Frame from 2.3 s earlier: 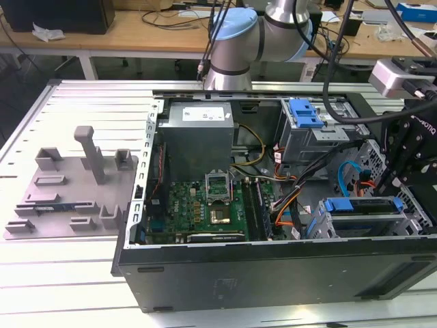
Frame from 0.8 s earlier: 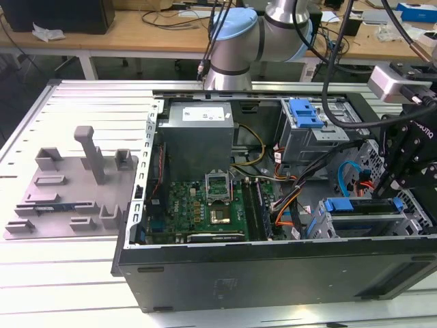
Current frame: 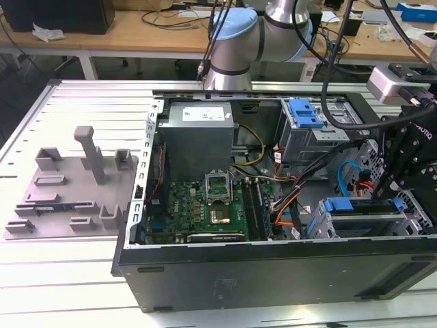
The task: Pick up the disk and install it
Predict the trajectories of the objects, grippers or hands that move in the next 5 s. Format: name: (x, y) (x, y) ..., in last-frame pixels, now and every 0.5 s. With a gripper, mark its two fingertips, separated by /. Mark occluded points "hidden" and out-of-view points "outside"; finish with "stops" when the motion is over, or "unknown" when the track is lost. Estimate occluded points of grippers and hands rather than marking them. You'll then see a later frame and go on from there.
gripper: (382, 193)/(385, 197) (382, 193)/(384, 197) (382, 194)/(384, 198) (381, 195)/(384, 198) (381, 195)/(383, 199) (380, 196)/(383, 200) (380, 197)/(382, 201) (379, 199)/(381, 203) (380, 196)/(384, 203) (388, 183)/(393, 191) (395, 171)/(400, 179)

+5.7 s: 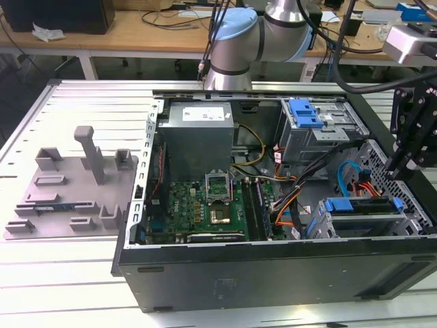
gripper: (395, 171)/(400, 179) (395, 171)/(400, 179) (395, 171)/(400, 179) (394, 171)/(400, 178) (387, 159)/(397, 171) (378, 161)/(388, 174) (369, 165)/(378, 178) (365, 168)/(374, 180) (362, 170)/(371, 182) (362, 173)/(368, 182) (362, 174)/(368, 182)

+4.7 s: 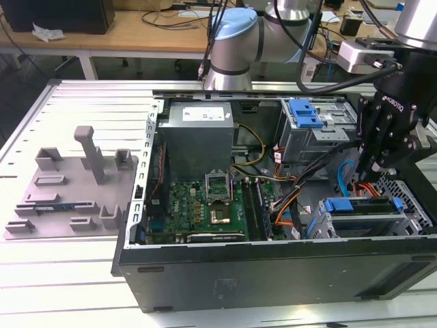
gripper: (362, 173)/(368, 182) (363, 176)/(367, 180) (364, 177)/(366, 179) (364, 177)/(366, 179) (364, 178)/(366, 180) (365, 179)/(367, 181) (367, 183)/(369, 187) (368, 186)/(370, 189) (368, 187)/(370, 190) (369, 189)/(371, 192) (370, 192)/(372, 195)

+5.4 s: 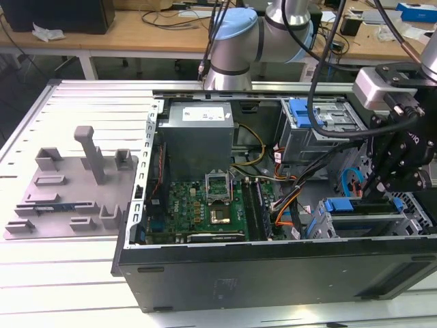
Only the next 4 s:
gripper: (370, 193)/(372, 196) (370, 194)/(372, 197) (370, 195)/(372, 198) (369, 197)/(371, 200) (367, 198)/(369, 202) (366, 196)/(370, 204) (370, 189)/(375, 197) (375, 175)/(379, 183) (375, 171)/(375, 171)

